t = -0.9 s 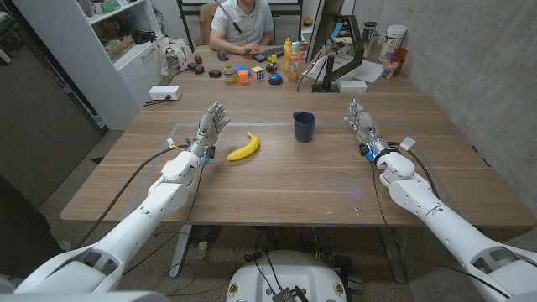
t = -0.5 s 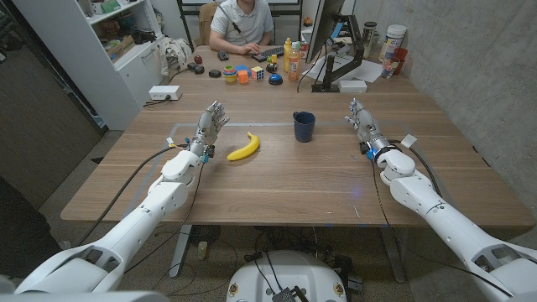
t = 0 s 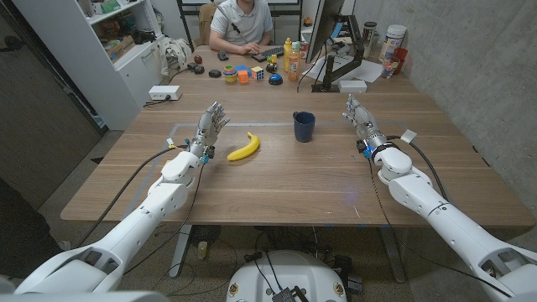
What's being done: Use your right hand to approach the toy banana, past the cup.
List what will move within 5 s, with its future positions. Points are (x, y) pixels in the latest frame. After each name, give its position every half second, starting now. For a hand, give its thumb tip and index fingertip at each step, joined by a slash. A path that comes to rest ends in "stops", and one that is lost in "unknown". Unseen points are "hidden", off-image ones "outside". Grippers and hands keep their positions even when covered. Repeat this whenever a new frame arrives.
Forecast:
right robot hand: (343, 114)/(350, 95) (333, 102)/(337, 84) (316, 91)/(315, 75) (293, 85)/(300, 76) (272, 96)/(280, 85) (250, 111)/(258, 97) (239, 124)/(245, 109) (235, 133)/(239, 118) (234, 140)/(236, 124) (233, 145)/(235, 130) (233, 149)/(233, 134)

